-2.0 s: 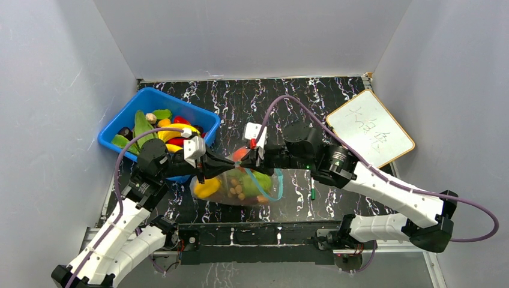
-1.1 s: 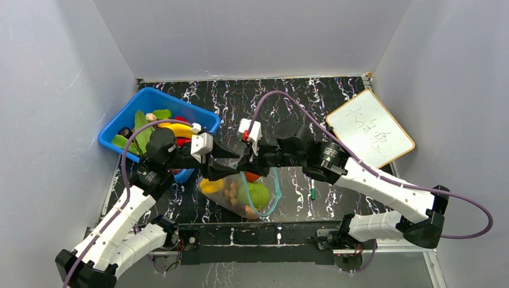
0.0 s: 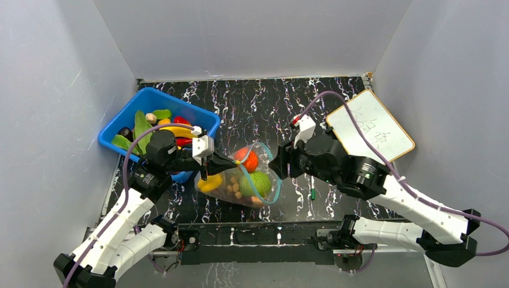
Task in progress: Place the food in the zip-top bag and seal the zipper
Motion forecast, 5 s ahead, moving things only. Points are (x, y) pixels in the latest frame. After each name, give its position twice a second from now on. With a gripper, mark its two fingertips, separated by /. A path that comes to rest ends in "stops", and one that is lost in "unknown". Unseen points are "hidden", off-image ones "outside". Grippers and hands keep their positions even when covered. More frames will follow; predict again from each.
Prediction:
clear zip-top bag with toy food: (239, 177) (240, 171) (264, 151) (271, 152) (277, 154) (267, 166) (262, 169) (262, 174) stops
robot's left gripper: (237, 163)/(238, 164) (236, 160)/(236, 162) (234, 150)/(234, 151) (240, 158)/(241, 159) stops
robot's right gripper: (269, 163)/(281, 157) (279, 176)/(281, 176) (298, 140)/(300, 140) (293, 150)/(295, 150) (290, 154)/(292, 154) (296, 158)/(298, 158) (278, 152)/(290, 143) (247, 164)/(250, 152) (239, 160)/(239, 157) (241, 159)/(241, 156) (248, 158)/(248, 156)

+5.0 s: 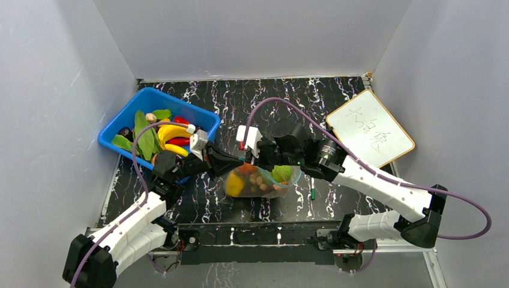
robot's left gripper: (243, 159)/(243, 161) (243, 156)/(243, 160) (245, 156)/(246, 163) (245, 156)/(246, 161) (245, 156)/(246, 158) (239, 150)/(239, 152) (239, 144)/(241, 152) (244, 153)/(244, 165) (245, 157)/(245, 161) (243, 153)/(243, 154) (239, 147)/(240, 148)
robot's right gripper: (246, 159)/(247, 156) (250, 157)/(251, 154) (247, 157)/(247, 154) (246, 158)/(247, 155) (246, 158)/(246, 155) (250, 155)/(251, 152) (261, 160)/(262, 157) (251, 163)/(252, 160) (248, 163)/(248, 160) (249, 160)/(250, 157) (262, 161)/(263, 159)

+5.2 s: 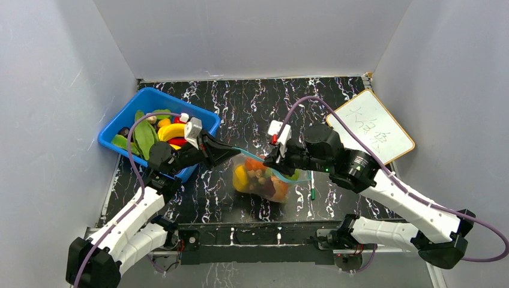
clear zip-top bag with toy food: (268, 176) (278, 182) (273, 190) (256, 182) (254, 182) (248, 176) (230, 166) (230, 167) (228, 169) (248, 165) (247, 162)
robot's left gripper: (239, 147)/(239, 148) (230, 139)/(230, 140) (234, 145)/(234, 162) (232, 156)/(231, 169) (232, 165)/(232, 166) (230, 153)/(230, 155) (220, 141)/(220, 142) stops
robot's right gripper: (264, 162)/(265, 159) (280, 171)/(281, 168) (267, 176)/(268, 173) (250, 168)/(251, 165) (249, 169)/(250, 166) (259, 161)/(259, 158) (281, 171)/(281, 169) (258, 168)/(264, 157) (250, 174)/(254, 167) (265, 146)/(267, 144) (271, 154)/(273, 153)

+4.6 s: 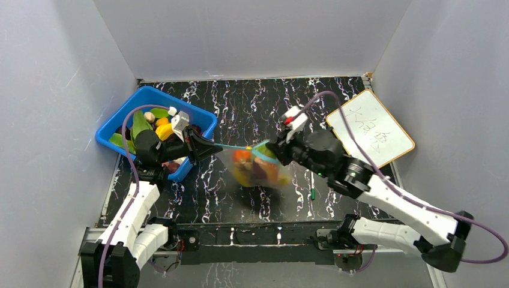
clear zip-top bag with toy food: (255, 163) (244, 162) (235, 168) (233, 167) (233, 168) (246, 173) (250, 178) (243, 182) (244, 183) (249, 182) (255, 181)
robot's left gripper: (221, 145)/(222, 146) (222, 144)/(222, 145) (222, 144)/(222, 145) (222, 144)/(222, 145) (222, 144)/(222, 145) (221, 145)/(222, 145) (215, 133)/(218, 140) (235, 149)/(234, 167) (241, 166)/(241, 170) (236, 163)/(236, 165) (235, 163)/(235, 165)
robot's right gripper: (266, 143)/(268, 142) (271, 154)/(273, 153) (257, 151)/(265, 143) (239, 163)/(247, 152) (233, 169)/(239, 160) (248, 163)/(250, 161) (260, 171)/(261, 169) (244, 169)/(245, 166) (241, 171)/(241, 168) (246, 167)/(247, 165) (256, 170)/(259, 167)

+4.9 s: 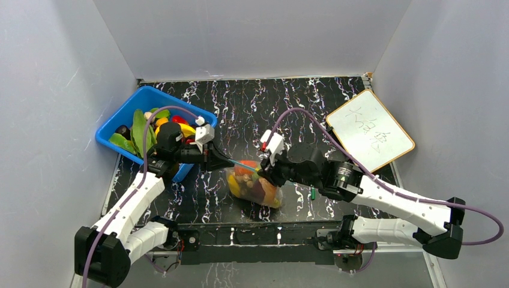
clear zip-top bag with toy food: (255, 182) (252, 177) (250, 171) (249, 170) (247, 170) (252, 156) (256, 147) (250, 119) (241, 151) (235, 176) (234, 182)
robot's left gripper: (234, 162)/(234, 163) (231, 156)/(231, 157) (231, 155)/(232, 156) (231, 155)/(232, 157) (231, 155)/(232, 156) (231, 140)/(232, 141) (233, 136)/(233, 137) (237, 154)/(238, 155) (242, 122)/(243, 123) (242, 158)/(242, 160) (241, 169)/(241, 170)
robot's right gripper: (258, 171)/(261, 166) (277, 161)/(292, 155) (275, 150)/(297, 147) (277, 118)/(294, 126) (272, 130)/(274, 132) (276, 112)/(277, 113) (268, 108)/(270, 108) (282, 125)/(284, 125) (288, 63)/(290, 63) (270, 131)/(281, 132) (249, 134)/(265, 145)

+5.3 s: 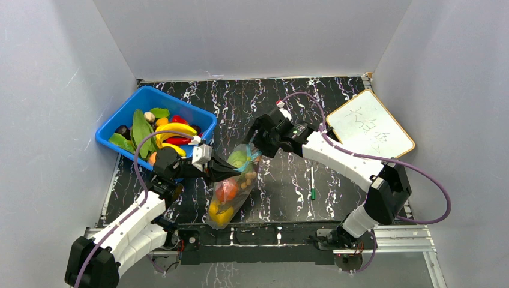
clear zip-top bag with toy food: (234, 185) (241, 172) (257, 152) (258, 159) (255, 160) (251, 161) (246, 161) (246, 161) (247, 160) (249, 166) (250, 168)
robot's left gripper: (241, 171)/(241, 172) (240, 165)/(240, 166) (237, 151)/(242, 165) (235, 134)/(246, 139) (240, 135)/(251, 137) (243, 136)/(244, 136) (245, 135)/(246, 135) (248, 135)/(249, 135) (247, 138)/(248, 137) (251, 139)/(252, 139) (255, 139)/(256, 139)
robot's right gripper: (243, 141)/(257, 150) (254, 125)/(255, 125) (259, 134)/(261, 134) (257, 128)/(258, 128) (250, 130)/(251, 130) (247, 121)/(259, 123) (255, 149)/(265, 151) (257, 149)/(259, 150) (258, 149)/(260, 149) (259, 146)/(270, 148) (257, 143)/(277, 146)

